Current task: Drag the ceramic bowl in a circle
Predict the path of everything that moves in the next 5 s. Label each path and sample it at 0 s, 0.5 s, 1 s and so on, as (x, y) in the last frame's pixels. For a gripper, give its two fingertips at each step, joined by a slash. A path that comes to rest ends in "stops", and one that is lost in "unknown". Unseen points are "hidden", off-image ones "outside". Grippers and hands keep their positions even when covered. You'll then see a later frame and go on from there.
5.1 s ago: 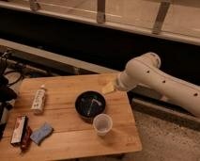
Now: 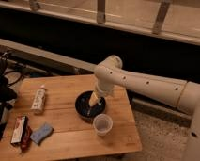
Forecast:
robot's right gripper: (91, 105)/(110, 97) (91, 107)/(109, 98) (90, 109)/(108, 100) (89, 111)/(107, 102) (89, 112)/(106, 103) (88, 113)/(106, 103) (88, 114)/(105, 104) (89, 113)/(102, 105) (90, 113)/(101, 106) (89, 112)/(100, 106) (92, 104)/(110, 96)

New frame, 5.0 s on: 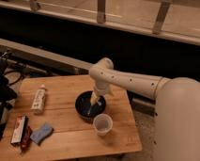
black ceramic bowl: (91, 106) (89, 106) (87, 107) (86, 107) (84, 107) (82, 108) (81, 108) (79, 108) (78, 109) (76, 109) (74, 110)
robot's right gripper: (92, 104)/(110, 96) (97, 105)/(114, 98) (99, 105)/(109, 100) (100, 103)/(103, 102) (89, 101)/(92, 99) (88, 98)/(91, 96) (90, 100)/(93, 98) (88, 99)/(91, 97) (87, 99)/(89, 97) (83, 102)/(90, 95) (80, 103)/(88, 95)

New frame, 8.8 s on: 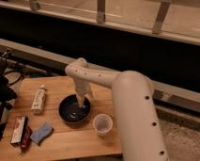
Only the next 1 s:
black ceramic bowl: (75, 110) (74, 110) (75, 103)
robot's right gripper: (81, 107)/(91, 98) (85, 102)/(87, 100) (87, 94)/(88, 94)

